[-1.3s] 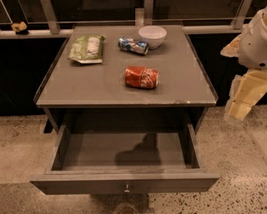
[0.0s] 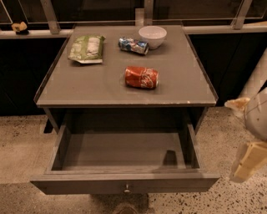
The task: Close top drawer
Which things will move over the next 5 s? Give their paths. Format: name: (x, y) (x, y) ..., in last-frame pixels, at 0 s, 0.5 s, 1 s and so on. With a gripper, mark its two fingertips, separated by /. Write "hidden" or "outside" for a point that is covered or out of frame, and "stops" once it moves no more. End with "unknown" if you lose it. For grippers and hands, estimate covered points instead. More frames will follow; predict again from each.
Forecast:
gray wooden top drawer: (126, 152) (126, 152) (126, 152) (126, 152) (126, 152) (126, 152) (126, 152) (126, 152) (126, 152) (126, 147) (126, 141)
robot gripper with yellow fingers: (226, 104)/(236, 180) (221, 125)/(232, 199) (221, 134)/(229, 207) (223, 158)/(230, 211) (225, 181)/(231, 212) (222, 193)/(228, 212) (219, 205)/(224, 212) (202, 191)/(209, 212) (190, 180)/(199, 212) (189, 175)/(197, 212) (186, 160)/(195, 212)

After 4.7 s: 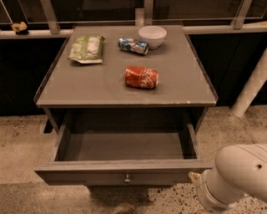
gray wooden top drawer: (126, 145) (126, 140) (126, 138) (126, 138) (126, 139) (126, 140) (126, 143) stops
robot gripper with yellow fingers: (189, 174)/(196, 212) (185, 154)/(194, 212) (181, 143)/(192, 206) (180, 142)/(191, 204) (181, 152)/(192, 212) (182, 153)/(192, 212) (182, 155)/(193, 212) (186, 154)/(197, 212) (189, 150)/(199, 212) (192, 163)/(202, 212) (196, 175)/(205, 212)

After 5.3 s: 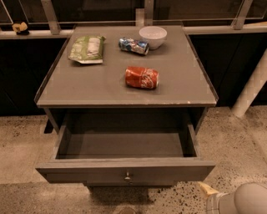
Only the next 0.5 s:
robot gripper with yellow fingers: (198, 183)/(206, 212) (191, 174)/(199, 212)

